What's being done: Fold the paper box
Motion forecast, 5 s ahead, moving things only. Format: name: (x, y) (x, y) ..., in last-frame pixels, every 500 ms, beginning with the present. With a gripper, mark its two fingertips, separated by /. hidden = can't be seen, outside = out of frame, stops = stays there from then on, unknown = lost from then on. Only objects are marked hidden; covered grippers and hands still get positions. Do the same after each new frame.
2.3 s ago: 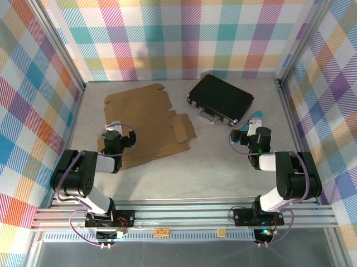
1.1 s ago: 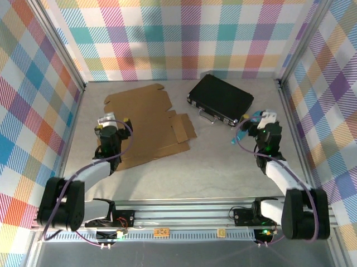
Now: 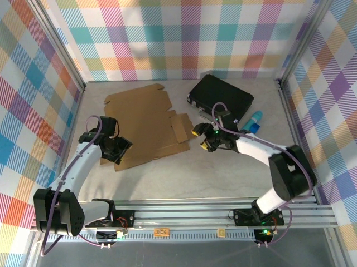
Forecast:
brown cardboard box: (143, 127) (142, 126) (141, 124) (140, 116) (137, 112) (134, 107) (137, 109) (150, 119) (164, 129) (166, 131) (163, 132)
robot's left gripper: (123, 158)/(130, 148) (134, 156)/(140, 146) (137, 155)/(143, 145) (149, 156)/(155, 138) (145, 139)/(145, 134) (135, 108)/(135, 108) (128, 89)/(128, 89) (162, 99)/(162, 99) (167, 100)/(167, 100) (163, 100)/(163, 100) (163, 101)/(163, 101)
robot's right gripper: (194, 132)/(201, 143) (188, 132)/(192, 142) (186, 132)/(187, 135) (184, 122)/(184, 123) (186, 125)/(186, 126) (201, 92)/(204, 106) (229, 81)/(237, 93) (222, 88)/(229, 99) (190, 102)/(193, 114) (182, 100)/(183, 109) (179, 97)/(180, 106)

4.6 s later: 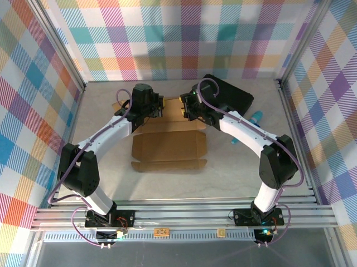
brown cardboard box: (166, 131) (163, 132) (160, 134) (160, 138) (160, 142) (160, 142) (160, 142) (161, 142) (164, 141) (164, 140) (158, 129)
robot's left gripper: (163, 100)/(163, 100) (162, 101)/(162, 101) (159, 103)/(158, 102) (143, 104)/(140, 90) (110, 121)/(115, 108) (110, 136)/(119, 128) (112, 132)/(121, 125) (114, 128)/(121, 123) (121, 124)/(124, 123) (123, 126)/(125, 126) (121, 112)/(121, 112)
robot's right gripper: (181, 99)/(182, 108) (178, 95)/(179, 103) (174, 99)/(175, 99) (182, 98)/(182, 98) (182, 104)/(184, 108) (180, 111)/(183, 115) (180, 111)/(184, 115) (179, 110)/(182, 114) (179, 112)/(182, 115) (179, 112)/(182, 115) (178, 101)/(182, 109)

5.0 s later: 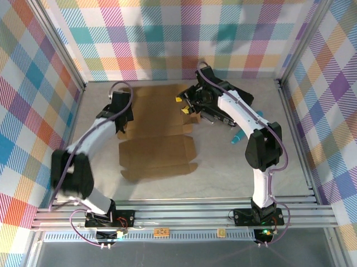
brown cardboard box: (158, 129) (161, 113) (163, 114) (164, 116) (165, 119) (166, 119) (166, 119) (166, 119) (166, 120) (172, 125) (173, 128)
robot's left gripper: (121, 113)/(121, 113) (123, 108)/(123, 108) (124, 107)/(124, 107) (126, 109)/(126, 109) (127, 109)/(127, 109) (110, 97)/(123, 88) (134, 93)/(137, 81) (139, 91)/(143, 81) (138, 91)/(141, 83) (135, 130)/(138, 127) (137, 140)/(143, 135)
robot's right gripper: (178, 101)/(182, 109) (164, 79)/(168, 96) (159, 71)/(163, 88) (162, 70)/(165, 86) (164, 79)/(164, 82) (167, 83)/(167, 83) (166, 82)/(166, 83) (167, 84)/(167, 85) (169, 85)/(169, 86) (179, 90)/(179, 90) (178, 93)/(178, 93)

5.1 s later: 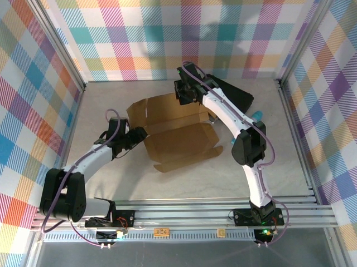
brown cardboard box: (173, 129) (177, 125) (181, 121) (181, 127) (181, 133) (181, 139) (170, 136) (170, 129) (171, 129) stops
robot's left gripper: (138, 139)/(145, 134) (144, 132)/(150, 129) (151, 127)/(158, 126) (152, 129)/(160, 130) (143, 118)/(157, 117) (112, 122)/(123, 116) (105, 124)/(114, 115) (106, 123)/(112, 118) (118, 141)/(122, 139) (125, 137)/(131, 136) (129, 142)/(134, 141)
robot's right gripper: (177, 93)/(177, 93) (179, 89)/(179, 90) (182, 88)/(182, 89) (182, 91)/(182, 91) (180, 95)/(180, 96) (174, 102)/(174, 102) (164, 102)/(164, 103) (165, 102)/(165, 103) (164, 99)/(164, 99) (162, 100)/(162, 100) (160, 102)/(160, 103)

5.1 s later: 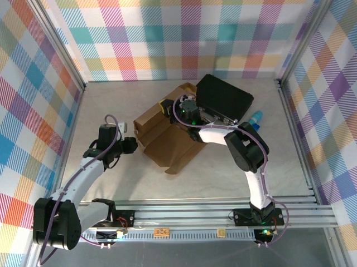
brown cardboard box: (171, 127) (173, 127) (174, 128) (175, 128) (176, 127) (177, 126) (177, 126) (174, 124) (171, 124) (172, 129) (175, 135)
robot's left gripper: (130, 143)/(135, 142) (133, 142)/(140, 141) (135, 140)/(144, 140) (140, 143)/(151, 144) (139, 140)/(151, 141) (140, 137)/(153, 137) (138, 134)/(151, 133) (134, 132)/(147, 129) (128, 129)/(140, 124) (125, 121)/(135, 114) (125, 132)/(136, 125)
robot's right gripper: (160, 102)/(160, 103) (160, 106)/(160, 106) (160, 106)/(160, 106) (159, 105)/(159, 106) (159, 104)/(159, 105) (159, 103)/(159, 103) (157, 100)/(158, 101) (158, 98)/(158, 98) (154, 95)/(154, 96) (154, 95)/(154, 95) (156, 107)/(156, 107)

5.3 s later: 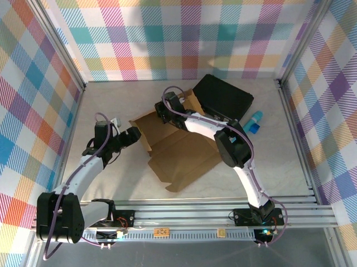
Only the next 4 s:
brown cardboard box: (176, 139) (165, 127) (158, 120) stops
robot's left gripper: (128, 138)/(139, 132) (125, 137)/(136, 132) (123, 133)/(134, 130) (125, 132)/(138, 132) (121, 131)/(135, 131) (121, 131)/(134, 130) (120, 129)/(132, 127) (120, 127)/(128, 126) (123, 125)/(126, 125)
robot's right gripper: (156, 107)/(156, 108) (149, 92)/(149, 92) (149, 96)/(149, 97) stops

